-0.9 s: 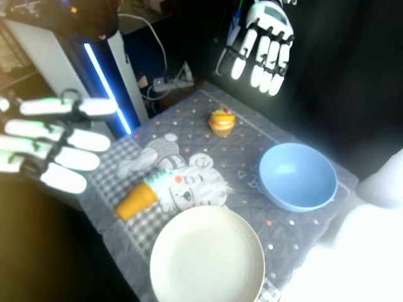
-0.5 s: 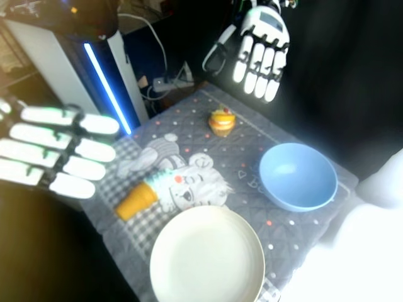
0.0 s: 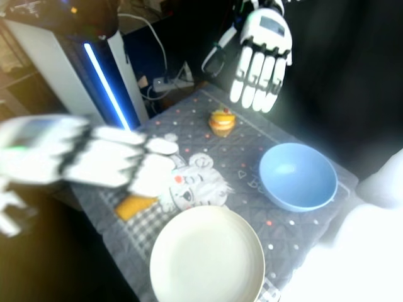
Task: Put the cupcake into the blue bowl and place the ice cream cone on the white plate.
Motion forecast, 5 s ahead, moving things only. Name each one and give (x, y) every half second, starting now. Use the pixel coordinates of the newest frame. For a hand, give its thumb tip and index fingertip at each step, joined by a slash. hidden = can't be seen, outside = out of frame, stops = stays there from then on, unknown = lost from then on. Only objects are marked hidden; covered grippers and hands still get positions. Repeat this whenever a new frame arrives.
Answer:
yellow-topped cupcake: (222, 122) (222, 122) (222, 122) (222, 122) (222, 122) (222, 122) (223, 122) (224, 120) (226, 120) (237, 113) (252, 110)
mint ice cream cone: (146, 194) (146, 194) (146, 194) (146, 194) (146, 194) (146, 194) (146, 193) (147, 192) (148, 191) (155, 182) (164, 181)
left robot hand: (123, 140)/(178, 148) (157, 148)/(190, 157) (160, 159)/(187, 169) (153, 166)/(181, 177) (150, 173)/(179, 184) (148, 178)/(178, 189) (144, 181)/(170, 195) (143, 183)/(165, 198) (144, 183)/(166, 198) (147, 172)/(173, 188) (153, 169)/(183, 188)
right robot hand: (208, 75)/(234, 101) (206, 81)/(229, 116) (202, 87)/(220, 128) (199, 92)/(214, 135) (199, 96)/(214, 139) (200, 99)/(216, 141) (211, 110)/(215, 136) (214, 113)/(216, 127) (215, 113)/(217, 128) (223, 106)/(228, 120) (236, 103)/(244, 117)

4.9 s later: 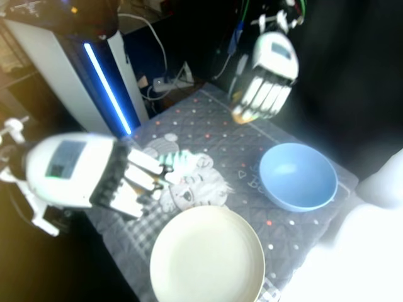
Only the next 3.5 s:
yellow-topped cupcake: (245, 108) (278, 116) (307, 127) (315, 150) (308, 156) (300, 162) (292, 173) (285, 184)
mint ice cream cone: (160, 174) (180, 207) (199, 235) (213, 241) (216, 239) (218, 237) (212, 248) (205, 260)
left robot hand: (150, 162)/(179, 179) (165, 196)/(201, 224) (179, 225)/(221, 262) (193, 229)/(233, 268) (195, 229)/(235, 265) (198, 228)/(238, 262) (195, 218)/(254, 259) (191, 208)/(271, 255)
right robot hand: (230, 101)/(236, 115) (259, 112)/(273, 125) (285, 126)/(306, 139) (291, 146)/(315, 163) (285, 151)/(307, 170) (280, 156)/(299, 177) (272, 154)/(302, 183) (263, 152)/(305, 189)

